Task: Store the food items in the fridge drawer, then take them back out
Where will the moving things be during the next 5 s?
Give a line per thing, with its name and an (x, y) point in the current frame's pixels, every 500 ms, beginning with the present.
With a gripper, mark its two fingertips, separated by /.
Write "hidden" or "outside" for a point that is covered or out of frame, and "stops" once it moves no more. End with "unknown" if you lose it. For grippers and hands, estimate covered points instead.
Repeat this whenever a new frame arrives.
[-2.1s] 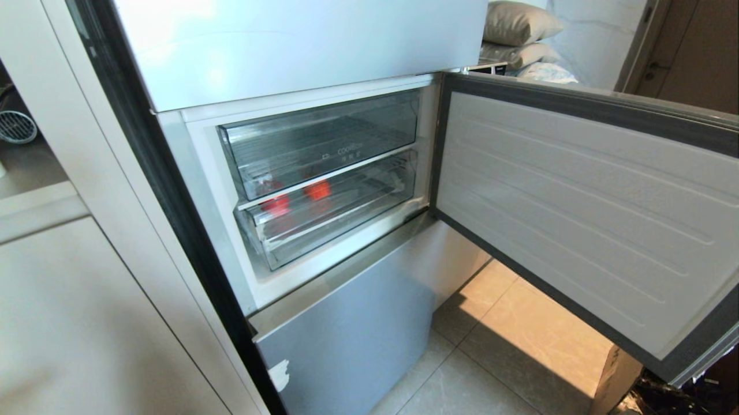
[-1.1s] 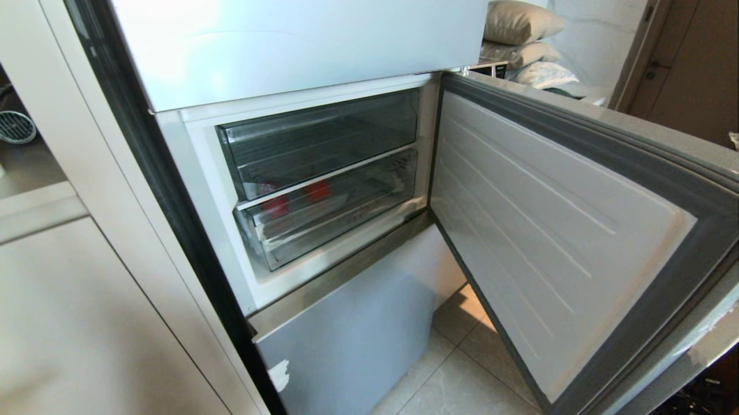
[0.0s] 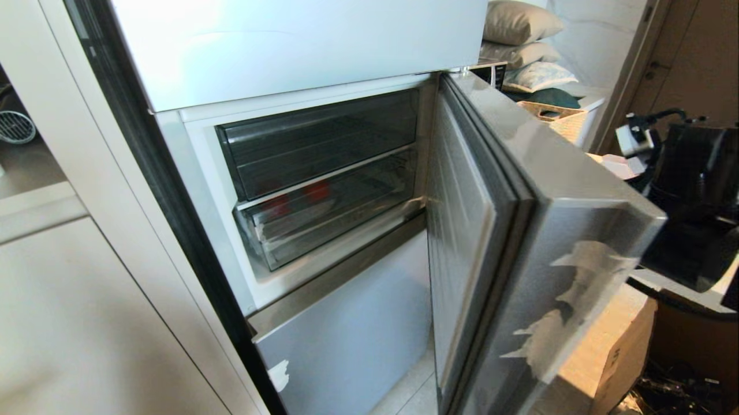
silver fridge door: (522, 248) (401, 215) (328, 196) stops
robot's left gripper: outside outside outside outside outside outside outside outside outside outside (51, 243)/(54, 243)
robot's right gripper: (513, 186)/(514, 187) (401, 176)/(402, 176) (384, 203)/(385, 203) (492, 248)/(493, 247) (710, 387)/(712, 386) outside outside stops

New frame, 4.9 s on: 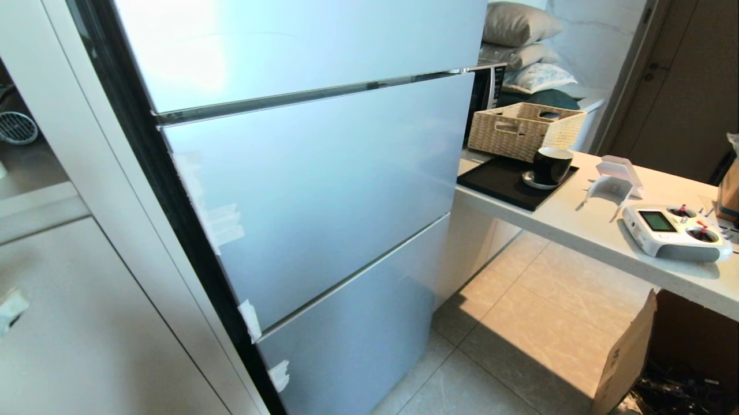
silver fridge door: (328, 196) (328, 196) (328, 196) (328, 196) (328, 196) (328, 196) (331, 200) (342, 210) (356, 221) (446, 231) (587, 240)
robot's left gripper: (13, 279)/(16, 278) (121, 208)/(124, 208) (155, 188)/(157, 187) (177, 183)/(179, 183) (200, 189)/(202, 189) (197, 200)/(199, 200) (213, 217)/(215, 217) (228, 234)/(230, 234) (256, 252)/(258, 252) (226, 274)/(226, 274) (125, 261)/(128, 262)

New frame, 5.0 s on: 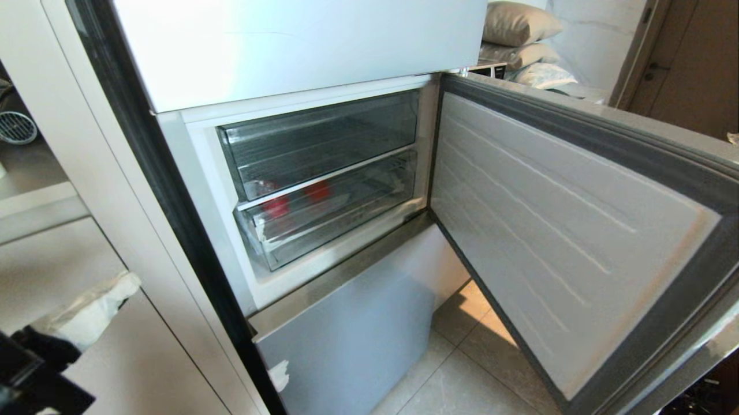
silver fridge door: (587, 240) (591, 207) (591, 196) (609, 196) (640, 202) (670, 209) (692, 232) (713, 255) (729, 272) stops
clear plastic fridge drawer: (331, 207) (331, 207) (331, 207) (360, 207) (408, 206) (456, 205) (508, 213) (560, 222) (598, 228) stops
red apple: (274, 201) (274, 201) (274, 201) (300, 198) (344, 194) (389, 189) (431, 193) (474, 197) (506, 199) stops
small orange pumpkin: (316, 188) (316, 188) (316, 188) (342, 187) (385, 186) (428, 185) (473, 190) (519, 196) (552, 201) stops
robot's left gripper: (125, 261)/(128, 262) outside/(3, 387) outside stops
robot's right gripper: outside outside outside outside outside outside outside outside outside (572, 264)/(602, 263) (526, 248)/(568, 245)

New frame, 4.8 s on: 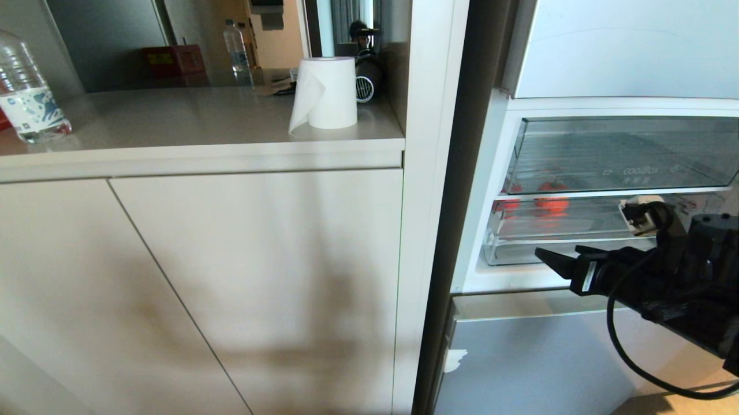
clear plastic fridge drawer: (598, 228) (598, 228) (598, 228) (598, 228) (598, 228) (598, 228) (602, 230) (608, 235) (620, 246) stops
red apple: (506, 199) (506, 199) (506, 199) (506, 199) (506, 199) (506, 199) (508, 201) (513, 204) (522, 216) stops
small orange pumpkin: (552, 201) (552, 201) (552, 201) (552, 201) (552, 201) (552, 201) (555, 202) (561, 205) (574, 216) stops
robot's right gripper: (537, 249)/(576, 246) (513, 244)/(557, 239) (498, 239)/(544, 235) (492, 230)/(540, 228) (483, 225)/(530, 223) (484, 224)/(508, 223) (492, 222)/(494, 221) (504, 237)/(506, 237) (513, 269)/(521, 269) (553, 266)/(594, 267) (600, 216)/(661, 223)

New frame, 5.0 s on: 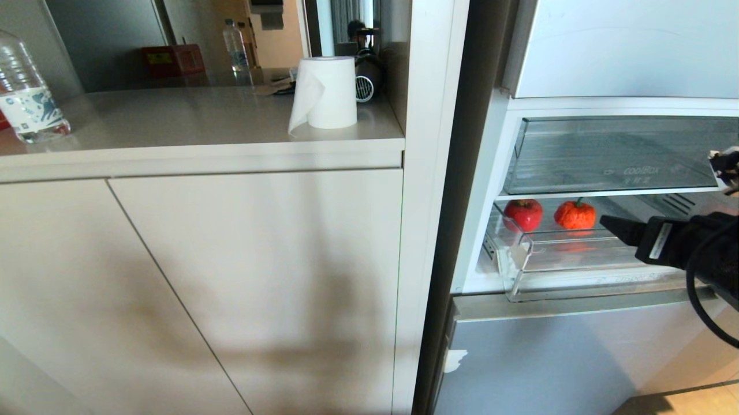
clear plastic fridge drawer: (620, 246) (621, 246) (628, 256) (633, 264) (633, 265) (636, 269) (637, 269) (639, 273) (643, 281) (647, 290) (651, 296)
red apple: (522, 216) (523, 216) (532, 223) (538, 230) (539, 231) (542, 234) (543, 236) (546, 239) (553, 248) (561, 257) (569, 265)
small orange pumpkin: (574, 216) (576, 216) (588, 226) (597, 234) (597, 235) (602, 239) (603, 240) (607, 244) (617, 252) (626, 260) (633, 265)
robot's right gripper: (600, 216)/(661, 223) (563, 201)/(619, 202) (568, 231)/(626, 231) (616, 249)/(683, 249) (622, 249)/(690, 251) (633, 252)/(702, 254) (612, 241)/(676, 243) (616, 263)/(680, 265) (627, 256)/(692, 259) (640, 280)/(707, 282) (658, 280)/(728, 282)

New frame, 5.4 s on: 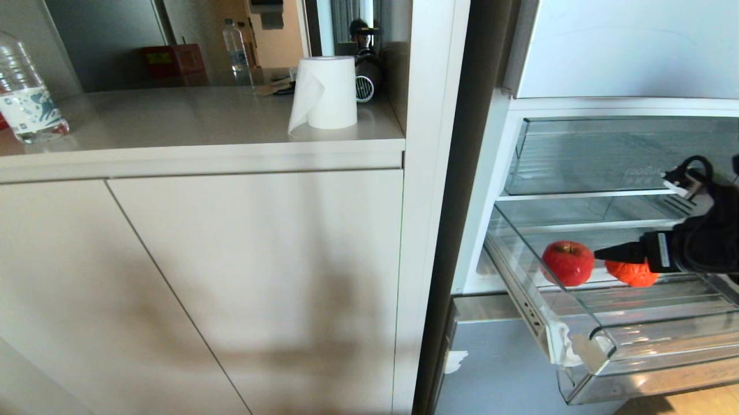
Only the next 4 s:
red apple: (568, 264) (570, 261) (569, 258) (574, 259) (590, 257) (583, 261) (576, 265) (577, 285) (570, 288)
robot's right gripper: (592, 250)/(645, 250) (546, 253)/(593, 250) (540, 261)/(586, 258) (551, 254)/(601, 252) (579, 246)/(636, 246) (597, 240)/(659, 242) (602, 240)/(665, 241) (588, 254)/(648, 252) (582, 270)/(641, 265)

